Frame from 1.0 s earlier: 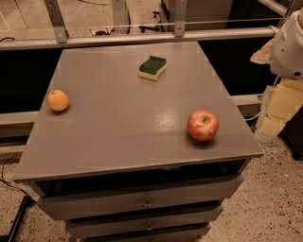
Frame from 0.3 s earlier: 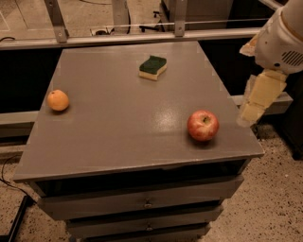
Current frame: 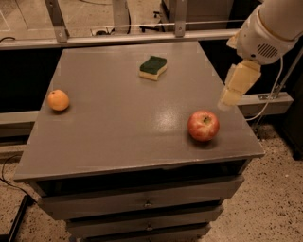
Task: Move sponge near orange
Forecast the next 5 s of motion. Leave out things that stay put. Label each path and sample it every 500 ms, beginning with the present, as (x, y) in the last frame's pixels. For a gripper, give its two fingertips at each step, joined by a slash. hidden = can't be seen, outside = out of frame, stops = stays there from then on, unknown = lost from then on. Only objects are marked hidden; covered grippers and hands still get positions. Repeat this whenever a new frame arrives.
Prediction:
green and yellow sponge: (152, 68) (152, 68) (152, 68) (152, 68) (152, 68) (152, 68) (152, 68) (154, 67) (155, 63) (155, 60) (154, 58)
robot gripper with yellow fingers: (223, 107)/(228, 43) (198, 92)/(214, 38) (173, 84)/(195, 38) (149, 79)/(174, 41) (138, 76)/(164, 45) (135, 75)/(160, 48) (138, 78)/(161, 52) (143, 77)/(156, 58) (145, 73)/(154, 56) (145, 71)/(154, 53) (145, 69)/(153, 50)

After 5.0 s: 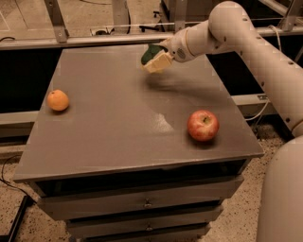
green and yellow sponge: (154, 58) (138, 65) (118, 77) (107, 82) (97, 87) (90, 92) (84, 96) (83, 98) stops
robot gripper with yellow fingers: (145, 69)/(153, 50) (129, 76)/(137, 55) (109, 90)/(115, 66) (98, 95)/(103, 71) (88, 100)/(92, 76) (81, 105)/(85, 80) (75, 109)/(79, 84) (74, 112)/(79, 86) (76, 115)/(82, 84) (84, 116)/(95, 72) (111, 99)/(126, 54)

